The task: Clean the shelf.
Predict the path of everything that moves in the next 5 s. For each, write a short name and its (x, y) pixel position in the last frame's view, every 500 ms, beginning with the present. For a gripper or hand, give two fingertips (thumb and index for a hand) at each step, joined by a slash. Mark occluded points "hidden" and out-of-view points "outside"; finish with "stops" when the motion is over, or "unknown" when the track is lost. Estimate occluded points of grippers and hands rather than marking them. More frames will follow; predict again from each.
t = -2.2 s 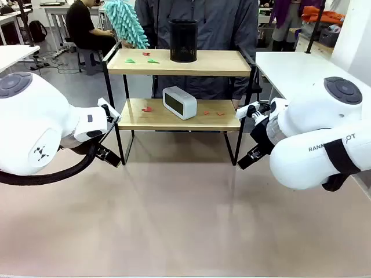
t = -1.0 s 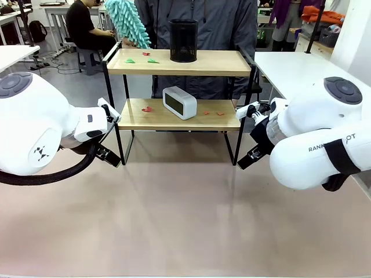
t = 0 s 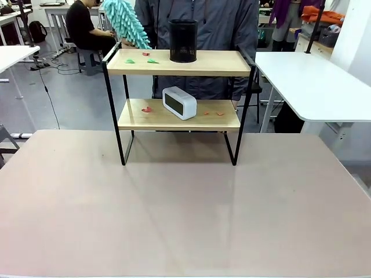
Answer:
turquoise microfiber duster: (121, 16) (100, 25) (85, 44) (83, 59) (82, 58) (81, 57) stops
hand on the left: (130, 38)/(134, 45) (121, 32)/(120, 41) (112, 34)/(107, 43) (108, 43)/(100, 50) (108, 41)/(100, 49) stops
robot's left gripper: outside outside outside outside outside outside outside (28, 46)/(33, 82) (41, 46)/(50, 82) (46, 50)/(54, 82) (50, 55)/(56, 78)

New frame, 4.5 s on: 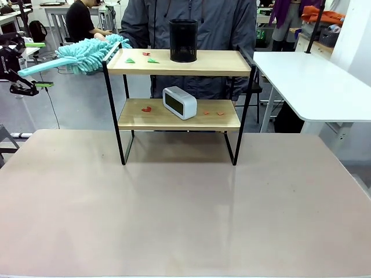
turquoise microfiber duster: (79, 57) (79, 56) (78, 56) (72, 55) (46, 53) (17, 60) (12, 68) (13, 73) (13, 75) (13, 75) (15, 71)
black mesh pen holder: (183, 41) (183, 41) (183, 41) (183, 41) (183, 41) (183, 41) (183, 41) (183, 41) (183, 35) (182, 26) (181, 19)
hand on the left: (106, 41)/(97, 49) (105, 41)/(97, 48) (103, 42)/(96, 49) (112, 70)/(104, 76) (143, 107)/(137, 113) (150, 102)/(147, 109) (154, 77)/(150, 81) (169, 37)/(166, 37) (178, 18)/(173, 16) (183, 13)/(175, 11) (187, 10)/(177, 7)
hand on the right: (230, 111)/(232, 117) (230, 111)/(232, 117) (230, 111)/(232, 117) (232, 114)/(234, 120) (236, 118)/(238, 125) (228, 109)/(230, 116) (223, 103)/(225, 110) stops
robot's left gripper: (46, 50)/(54, 82) (50, 55)/(56, 78) (55, 64)/(56, 69) (55, 65)/(56, 69) outside/(0, 68) outside outside outside stops

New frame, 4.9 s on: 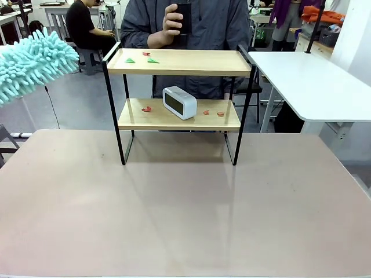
turquoise microfiber duster: (13, 75) (26, 56) (39, 37) (54, 24) (75, 34) (96, 44) (116, 54) (129, 61) (134, 71) (133, 83) (99, 89)
black mesh pen holder: (181, 19) (183, 20) (185, 21) (188, 22) (198, 19) (208, 17) (216, 16) (217, 17) (217, 17) (218, 18) (209, 25)
green paper scrap: (130, 61) (130, 61) (130, 61) (130, 61) (132, 61) (134, 61) (136, 61) hidden hidden (162, 189) (162, 189)
green paper scrap: (152, 61) (152, 61) (152, 61) (152, 61) (152, 61) (152, 61) (156, 63) (172, 75) (178, 111) (177, 163) (177, 174)
red paper scrap: (146, 54) (146, 54) (146, 54) (146, 54) (147, 54) (147, 54) (152, 56) (179, 64) (180, 106) (165, 170) (162, 182)
hand on the left: (187, 9)/(177, 6) (188, 10)/(180, 9) (189, 12)/(182, 11) (192, 12)/(187, 12) (202, 10)/(198, 9) (211, 8)/(209, 6) (219, 6)/(218, 4) (220, 7)/(219, 5) (221, 8)/(220, 6) (222, 9)/(220, 7) (215, 17)/(206, 13)
hand on the right: (224, 104)/(227, 111) (225, 104)/(228, 111) (226, 105)/(229, 111) (228, 106)/(230, 113) (231, 111)/(234, 119) (235, 117)/(237, 124) (238, 121)/(240, 129) stops
robot's left gripper: outside outside outside (14, 47)/(12, 51) (72, 58)/(68, 60) (90, 74)/(86, 76) (103, 81)/(99, 83) (104, 88)/(101, 89) (72, 103)/(71, 104) (55, 100)/(56, 102) outside

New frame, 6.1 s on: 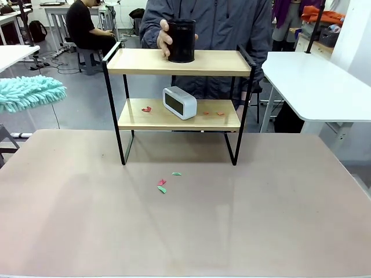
turquoise microfiber duster: (6, 97) (6, 96) (6, 95) (6, 94) (13, 66) (32, 102) (57, 140) (88, 115) (90, 105) (99, 114) (114, 116)
white digital clock: (180, 103) (184, 83) (189, 63) (194, 42) (182, 11) (183, 8) (188, 8) (197, 7) (211, 6) (215, 6) (217, 7)
hand on the left: (197, 37)/(168, 28) (193, 37)/(176, 33) (189, 36)/(184, 39) (184, 36)/(192, 44) (173, 5)/(189, 6) (175, 2)/(192, 1) (180, 3)/(198, 1) (189, 2)/(208, 1) (204, 0)/(224, 0) (208, 0)/(228, 0) (210, 0)/(230, 1)
hand on the right: (237, 116)/(239, 124) (234, 114)/(237, 121) (232, 111)/(235, 119) (230, 109)/(232, 116) (225, 104)/(227, 111) (224, 104)/(227, 111) (226, 105)/(229, 112) (233, 111)/(235, 118) (239, 121)/(241, 129) (240, 123)/(243, 131) (240, 123)/(243, 131)
robot's left gripper: outside outside outside outside outside outside outside (41, 155)/(39, 158) (73, 139)/(71, 141) (72, 148)/(70, 150) (96, 144)/(93, 146)

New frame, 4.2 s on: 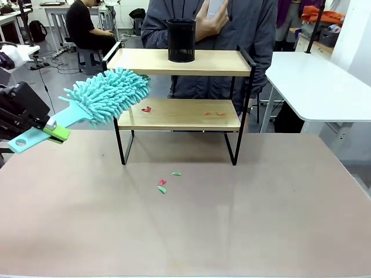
turquoise microfiber duster: (90, 105) (106, 120) (120, 112) (128, 107) (128, 112) (144, 117) (161, 120) (177, 123) (187, 126) (189, 129) (182, 129)
white digital clock: (215, 6) (215, 6) (218, 7) (221, 7) (222, 8) stops
red paper scrap: (147, 109) hidden (147, 109) (147, 109) (147, 109) hidden hidden hidden (212, 138) (220, 166) (225, 184)
orange paper scrap: (206, 113) (206, 113) (206, 113) (206, 113) (206, 113) (206, 113) hidden hidden (232, 122) (231, 149) (230, 167)
orange paper scrap: (220, 114) (220, 114) (220, 114) (220, 114) (220, 114) (220, 114) (221, 114) (222, 114) (231, 117) (249, 149) (258, 169)
hand on the left: (208, 0)/(227, 0) (208, 0)/(228, 1) (211, 0)/(231, 1) (214, 0)/(233, 2) (216, 0)/(235, 3) (217, 0)/(235, 4) (217, 0)/(235, 5) stops
robot's left gripper: (68, 138)/(66, 141) (82, 155)/(79, 157) (106, 141)/(103, 143) (122, 143)/(119, 144) (123, 149)/(120, 150) (134, 153)/(131, 153) (151, 157)/(148, 158) (163, 159)/(159, 159) (163, 159)/(160, 159) (158, 161)/(156, 161) (141, 157)/(139, 157)

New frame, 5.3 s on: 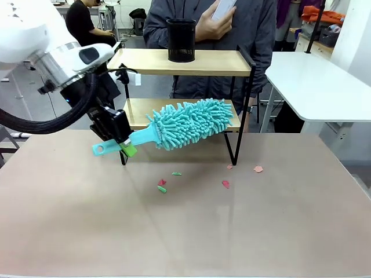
turquoise microfiber duster: (175, 127) (124, 117) (15, 53) (10, 79) (17, 91) (17, 79) (15, 30) (107, 97) (149, 143) (158, 171) (164, 197)
white digital clock: (223, 9) (222, 9) (220, 9) (218, 9) (210, 35) (191, 84) (180, 102) stops
hand on the left: (219, 1)/(236, 7) (218, 0)/(234, 6) (216, 1)/(233, 7) (214, 1)/(231, 7) (205, 28)/(215, 36) (191, 75)/(186, 87) (185, 89)/(173, 102) (179, 87)/(168, 98) (170, 95)/(163, 103) (169, 93)/(163, 100) (171, 88)/(164, 94)
robot's left gripper: (135, 156)/(133, 156) (45, 166)/(46, 167) outside outside outside outside outside outside/(6, 154) (2, 172)/(8, 176) outside/(1, 232) outside
robot's right gripper: outside outside outside outside outside outside outside outside outside (288, 144)/(309, 125) (268, 193)/(300, 177)

